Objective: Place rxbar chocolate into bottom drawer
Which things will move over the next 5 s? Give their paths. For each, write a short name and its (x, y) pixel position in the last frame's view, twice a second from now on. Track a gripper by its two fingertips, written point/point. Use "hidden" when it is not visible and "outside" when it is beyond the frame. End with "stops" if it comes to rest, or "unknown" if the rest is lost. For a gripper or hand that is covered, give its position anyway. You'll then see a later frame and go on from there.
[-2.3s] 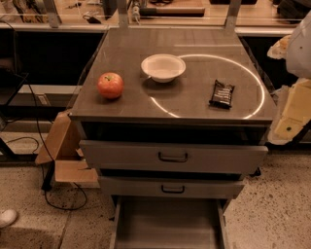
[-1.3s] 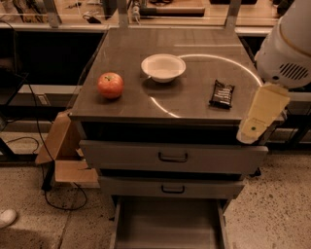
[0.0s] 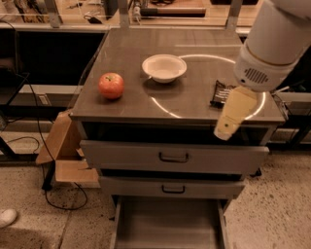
robot gripper with yellow fingers: (221, 137)/(243, 68) (221, 137)/(247, 72) (221, 139)/(248, 75) (219, 138)/(249, 79) (216, 131)/(254, 81) (214, 125)/(258, 84) (213, 123)/(261, 85) (217, 122)/(267, 88) (217, 121)/(267, 89) (226, 112)/(277, 82) (227, 109)/(279, 80)

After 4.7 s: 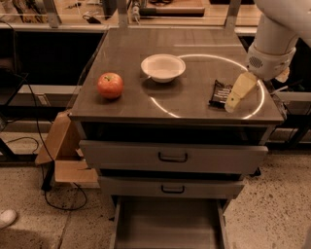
robot gripper with yellow fingers: (229, 109)/(280, 80) (226, 109)/(279, 80) (223, 109)/(281, 80) (222, 107)/(279, 80) (218, 98)/(275, 74) (221, 96)/(276, 72) (233, 95)/(285, 71) (232, 94)/(283, 70) (229, 93)/(273, 69) (225, 92)/(258, 68) (224, 90)/(252, 67)

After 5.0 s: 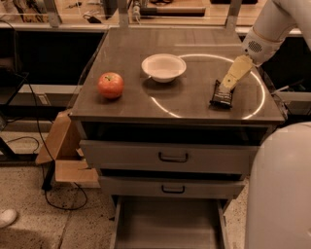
robot gripper with yellow fingers: (224, 90)/(252, 67) (219, 92)/(245, 67) (217, 92)/(242, 68) (216, 93)/(240, 68) (219, 85)/(244, 59) (216, 87)/(241, 61) (219, 92)/(243, 69) (219, 94)/(243, 70) (223, 92)/(247, 68) (225, 93)/(250, 67) (220, 96)/(245, 71)

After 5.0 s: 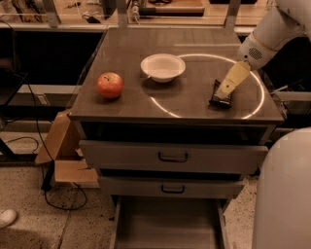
black rxbar chocolate bar: (222, 94) (222, 94) (222, 94) (222, 94) (223, 93) (223, 92) (224, 89) (225, 88) (226, 84) (227, 80) (224, 77)
robot gripper with yellow fingers: (220, 96)/(245, 71) (219, 98)/(243, 74) (218, 102)/(242, 78) (216, 104)/(238, 81) (215, 103)/(234, 84) (216, 100)/(229, 87) (216, 98)/(224, 89) (217, 96)/(223, 90) (218, 91)/(224, 86) (218, 86)/(225, 80) (216, 82)/(224, 75)

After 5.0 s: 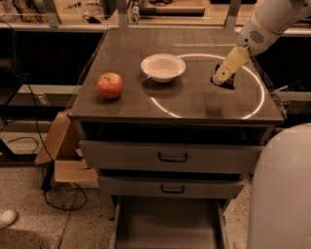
black rxbar chocolate bar: (224, 77) (224, 90) (221, 102) stops
robot gripper with yellow fingers: (216, 82)/(224, 75) (226, 82)/(231, 79) (233, 80)/(236, 81) (232, 81)/(236, 81) (230, 84)/(236, 82) (227, 91)/(247, 72) (228, 92)/(253, 68) (225, 95)/(250, 71) (221, 98)/(247, 75) (219, 101)/(245, 78) (217, 102)/(242, 79)

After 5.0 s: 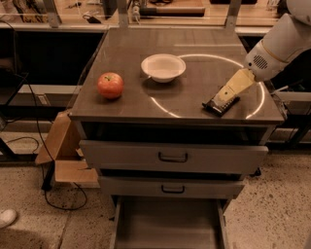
black rxbar chocolate bar: (221, 102) (221, 102) (221, 102) (221, 102) (221, 102) (220, 102) (216, 104) (210, 108) (208, 110) (209, 107) (213, 100)
robot gripper with yellow fingers: (217, 102)/(242, 79) (216, 104)/(243, 80) (212, 107)/(238, 84) (207, 110)/(231, 88) (204, 109)/(228, 88) (203, 109)/(223, 90) (204, 109)/(218, 96) (208, 107)/(215, 100) (210, 105)/(214, 101) (213, 101)/(216, 98) (219, 90)/(222, 89)

